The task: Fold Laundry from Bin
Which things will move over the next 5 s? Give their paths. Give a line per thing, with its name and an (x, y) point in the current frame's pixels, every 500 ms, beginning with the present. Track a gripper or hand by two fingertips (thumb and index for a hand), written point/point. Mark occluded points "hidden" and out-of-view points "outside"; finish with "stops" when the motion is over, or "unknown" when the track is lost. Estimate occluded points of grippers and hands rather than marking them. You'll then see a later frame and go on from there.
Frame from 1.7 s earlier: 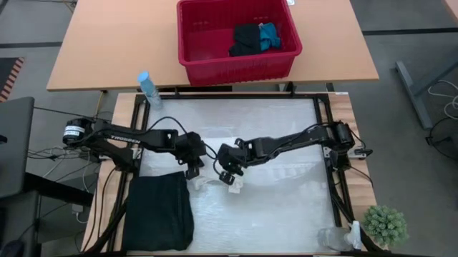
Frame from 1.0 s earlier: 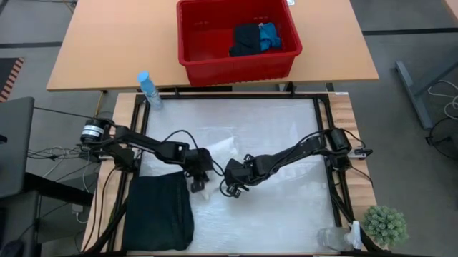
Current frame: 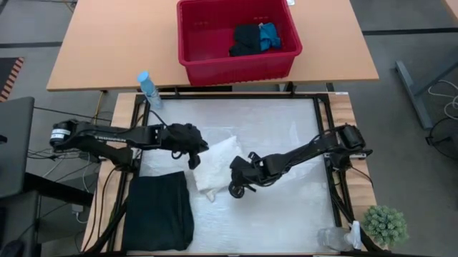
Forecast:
white cloth: (220, 168) (221, 167) (222, 162) (224, 153) (225, 148) stops
robot's left gripper: (210, 148)/(210, 148) (205, 142)/(205, 142) (202, 138)/(202, 138) (203, 132)/(203, 132) (201, 131)/(201, 131) (196, 127)/(200, 132) (185, 141)/(192, 141) (195, 143)/(202, 141) (201, 149)/(210, 147) (200, 153)/(209, 151) (202, 153)/(207, 152)
robot's right gripper: (233, 175)/(235, 171) (212, 151)/(215, 147) (217, 157)/(219, 155) (223, 139)/(225, 138) (221, 126)/(223, 124) (242, 142)/(251, 139) (244, 136)/(257, 132) (241, 137)/(254, 134) (242, 141)/(254, 138) (245, 144)/(256, 141) (238, 151)/(247, 150)

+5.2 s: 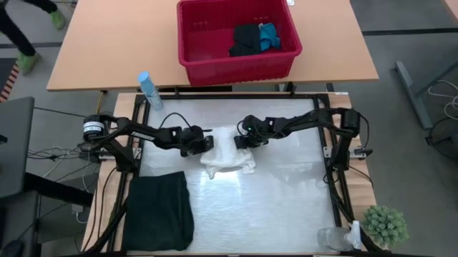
white cloth: (227, 151) (218, 149) (210, 146) (199, 146) (178, 159) (157, 173) (152, 189) (149, 204) (145, 210) (146, 213) (151, 214)
robot's left gripper: (206, 153)/(207, 153) (210, 151)/(211, 151) (199, 148)/(199, 147) (190, 145)/(190, 144) (168, 155)/(168, 155) (147, 163)/(147, 163) (145, 180)/(145, 180) (132, 200)/(133, 200) (117, 210)/(117, 211) (122, 212)/(123, 212) (126, 210)/(127, 211)
robot's right gripper: (239, 151)/(245, 150) (231, 148)/(233, 148) (217, 147)/(219, 147) (206, 144)/(207, 144) (192, 161)/(193, 160) (162, 184)/(164, 183) (166, 200)/(167, 199) (170, 212)/(172, 211) (169, 215)/(170, 214) (170, 217)/(171, 216) (174, 219)/(176, 218)

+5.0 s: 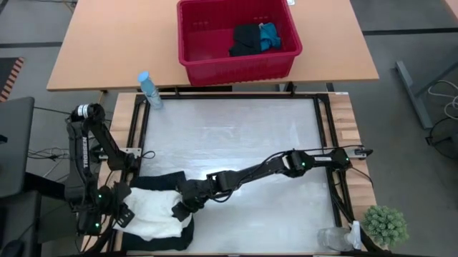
robot's left gripper: (126, 210)/(127, 211) (117, 204)/(122, 211) (118, 195)/(123, 202) (135, 183)/(135, 188) (142, 163)/(139, 169) (144, 186)/(143, 195) (130, 204)/(130, 214) (130, 216)/(128, 227) (134, 219)/(132, 230) (138, 219)/(138, 229) (141, 211)/(141, 220)
robot's right gripper: (174, 219)/(176, 218) (173, 216)/(178, 210) (182, 195)/(186, 189) (166, 205)/(165, 195) (154, 208)/(153, 204) (165, 213)/(165, 211) (165, 213)/(164, 210) (164, 212)/(164, 210) (164, 212)/(164, 210) (173, 209)/(173, 206) (173, 207)/(173, 204)

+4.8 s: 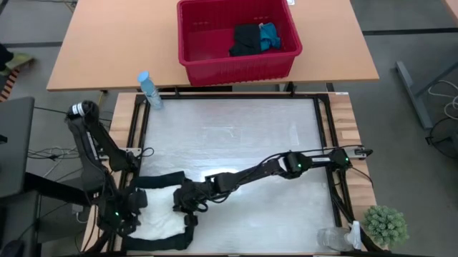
hand on the left: outside outside outside outside outside outside outside outside (188, 233)/(177, 223) (194, 224)/(183, 215) (202, 213)/(190, 205)
hand on the right: outside outside outside outside (285, 186)/(297, 179) (282, 188)/(294, 181) (280, 191)/(292, 183) (282, 191)/(293, 183) (282, 188)/(293, 181) (285, 193)/(296, 186) (289, 201)/(299, 193)
robot's left gripper: (141, 216)/(141, 226) (156, 188)/(157, 195) (147, 110)/(149, 112) (93, 52)/(96, 54) (48, 0)/(55, 4) (60, 34)/(59, 52) (123, 24)/(140, 33) (193, 7)/(203, 19) (211, 1)/(216, 7) (225, 30)/(231, 32) (211, 50)/(218, 54)
robot's right gripper: (175, 209)/(175, 207) (175, 190)/(175, 187) (202, 93)/(203, 91) (255, 26)/(257, 25) (262, 20)/(264, 19) (256, 23)/(257, 22) (254, 22)/(256, 20) (255, 23)/(256, 22) (253, 26)/(254, 25) (270, 29)/(272, 28) (266, 52)/(268, 51)

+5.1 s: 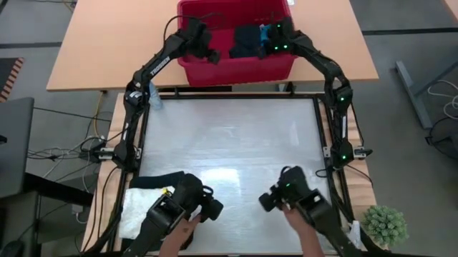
red plastic bin: (238, 40) (237, 47) (237, 47) (237, 50) (238, 54) (236, 59) stops
teal cloth: (268, 37) hidden (273, 49) (272, 52) (270, 56) (267, 57) (264, 58) (266, 59) (265, 38) (268, 17) (266, 46)
dark garment with white label: (246, 41) (249, 51) (249, 51) (248, 54) (246, 58) (244, 63) (242, 65) (245, 63) (253, 59) stops
hand on the left: (200, 215)/(190, 206) (195, 226)/(185, 216) (198, 231)/(187, 222) (199, 238)/(188, 228) (200, 245)/(189, 235) (202, 243)/(192, 233) (203, 239)/(193, 230) (201, 238)/(192, 229) (200, 238)/(191, 228) (198, 235)/(189, 227) outside
hand on the right: (283, 206)/(293, 198) (271, 223)/(281, 215) (279, 190)/(290, 184) (277, 184)/(289, 178) (272, 188)/(284, 182) (273, 187)/(284, 180) (275, 187)/(286, 180) (278, 193)/(288, 185) (288, 189)/(297, 181) (301, 195)/(311, 187) outside
robot's left gripper: (210, 53)/(217, 56) (204, 60)/(211, 63) (207, 45)/(214, 49) (207, 50)/(214, 54) (207, 75)/(214, 77) (202, 81)/(209, 84) (210, 68)/(217, 71) (207, 67)/(214, 70) (207, 67)/(214, 70) (209, 46)/(216, 51) (209, 35)/(213, 41)
robot's right gripper: (261, 55)/(262, 55) (246, 67)/(247, 66) (258, 31)/(262, 29) (255, 40)/(262, 36) (252, 51)/(258, 46) (253, 49)/(260, 44) (257, 61)/(264, 56) (263, 62)/(263, 62) (265, 34)/(265, 34) (270, 12)/(271, 11) (269, 40)/(269, 39)

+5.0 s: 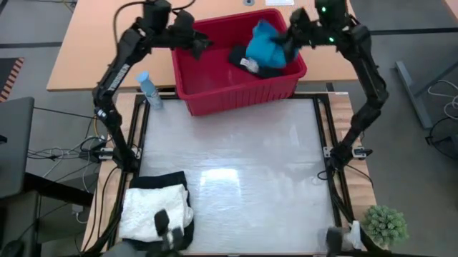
teal cloth: (266, 46) (258, 126) (244, 163) stops
robot's left gripper: (209, 35)/(213, 41) (210, 49)/(212, 57) (215, 99)/(215, 110) (215, 141)/(216, 152) (199, 142)/(204, 155) (191, 155)/(196, 166) (207, 178)/(208, 190) (206, 187)/(206, 199) (206, 193)/(205, 205) stops
robot's right gripper: (269, 40)/(269, 39) (257, 121)/(256, 120) (265, 141)/(259, 132) (293, 146)/(289, 135) (290, 160)/(287, 150) (270, 171)/(266, 161) (256, 190)/(250, 182) (251, 192)/(245, 184) (254, 193)/(247, 185) (257, 192)/(249, 186) (254, 186)/(248, 181)

